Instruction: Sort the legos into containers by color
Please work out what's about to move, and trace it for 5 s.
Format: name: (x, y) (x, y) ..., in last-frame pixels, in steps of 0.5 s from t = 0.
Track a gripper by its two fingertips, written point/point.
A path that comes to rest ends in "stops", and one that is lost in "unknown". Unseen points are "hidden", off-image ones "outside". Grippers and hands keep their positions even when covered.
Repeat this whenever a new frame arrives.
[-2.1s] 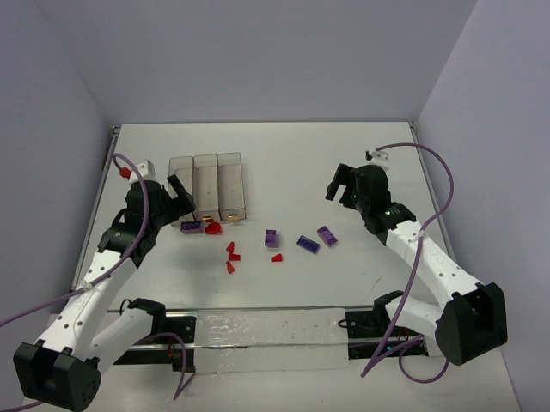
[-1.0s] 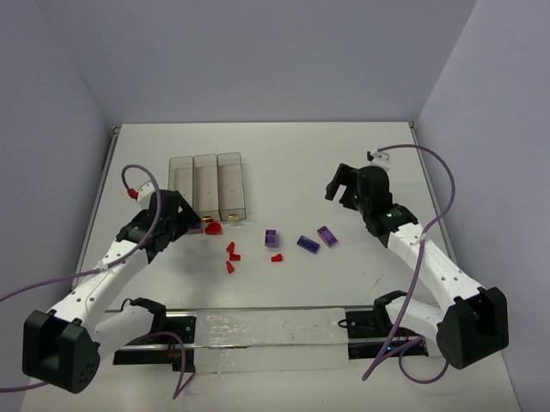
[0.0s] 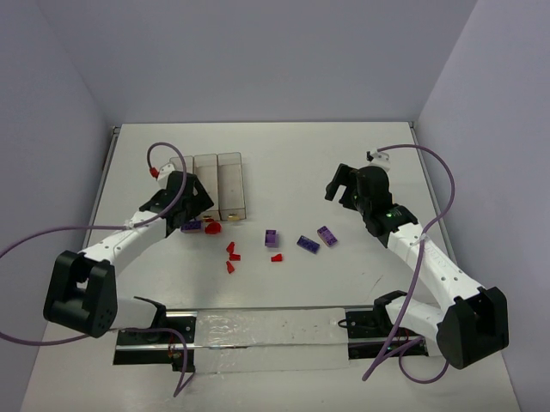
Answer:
robot's left gripper: (184, 215)/(207, 201) (190, 209)/(213, 197) (186, 202)/(211, 191) (177, 220)/(203, 208) (178, 230)/(203, 219) (178, 234)/(203, 222) (175, 233)/(199, 221) (178, 231)/(199, 219) (181, 231)/(199, 221) (175, 222)/(193, 211) (176, 176)/(195, 166)

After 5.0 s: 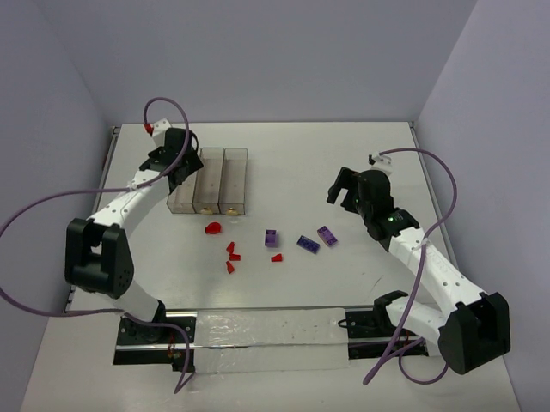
large rounded red lego: (213, 228) (213, 228) (213, 228) (213, 228) (213, 228) hidden hidden hidden hidden (213, 178) (214, 178)
robot's left gripper: (174, 173)/(192, 163) (171, 175)/(195, 163) (183, 185)/(210, 176) (195, 226)/(222, 219) (198, 231)/(223, 226) (203, 231)/(218, 228) (201, 205)/(216, 202) (202, 179)/(217, 176) (202, 177)/(216, 174) (198, 178)/(224, 172) (215, 228)/(239, 227)

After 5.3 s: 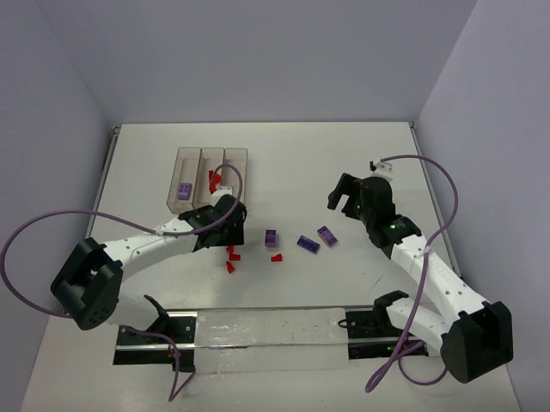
small red lego: (230, 247) hidden hidden hidden hidden hidden (215, 196) stops
robot's left gripper: (217, 238)/(238, 238) (222, 247)/(236, 247) (226, 245)/(230, 245) (220, 199)/(224, 198) (205, 187)/(210, 186) (197, 191)/(221, 186) (219, 245)/(248, 247) (225, 257)/(244, 258) (227, 257)/(241, 257) (230, 252)/(239, 252) (216, 211)/(224, 209)

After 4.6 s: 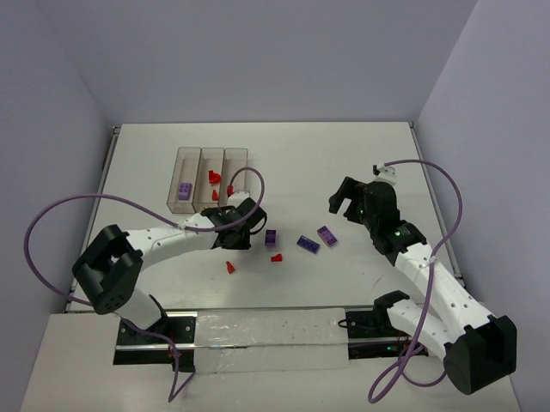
small red lego: (230, 267) (230, 267) (230, 267) (230, 267) (230, 267) (230, 267) (230, 267) (229, 267) hidden (202, 188) (204, 201)
robot's left gripper: (233, 242)/(242, 243) (209, 198)/(217, 196) (202, 186)/(218, 182) (196, 192)/(219, 186) (218, 254)/(244, 250) (223, 266)/(238, 262) (226, 268)/(233, 266) (224, 247)/(229, 245) (194, 182)/(198, 180) (190, 185)/(208, 180) (222, 198)/(244, 197)

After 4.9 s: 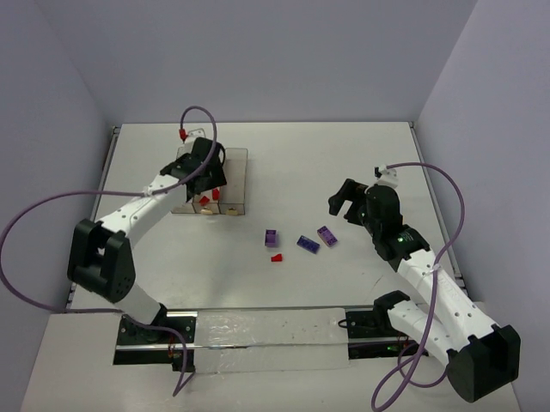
rounded purple lego: (272, 239) (272, 239) hidden hidden hidden hidden (189, 171) stops
robot's left gripper: (199, 185)/(219, 180) (242, 223)/(271, 226) (259, 240)/(281, 243) (265, 231)/(275, 233) (196, 179)/(206, 176) (179, 177)/(188, 173) (171, 174)/(195, 165) (243, 205)/(269, 210) (272, 239)/(290, 251) (274, 250)/(286, 260) (274, 254)/(280, 259)
robot's right gripper: (330, 199)/(358, 207) (329, 200)/(356, 208) (329, 200)/(357, 208) (329, 200)/(357, 208) (330, 200)/(357, 208) (330, 200)/(358, 208) (331, 201)/(358, 209) (340, 199)/(369, 208) stops

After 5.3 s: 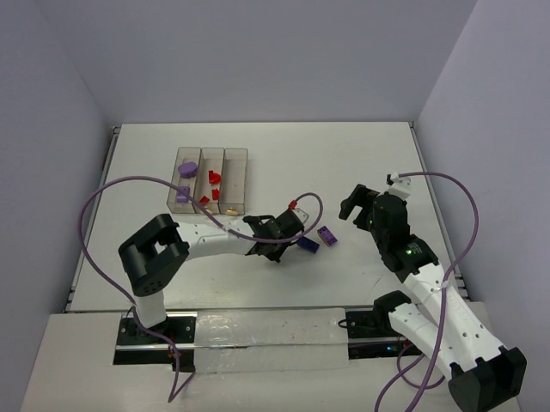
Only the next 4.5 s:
robot's left gripper: (273, 251)/(273, 251) (238, 188)/(238, 188) (206, 181)/(207, 181) (201, 184)/(220, 181) (270, 214)/(295, 222) (293, 238)/(317, 252) (295, 241)/(318, 256) (296, 240)/(317, 253) (294, 236)/(311, 246) (254, 189)/(274, 192)

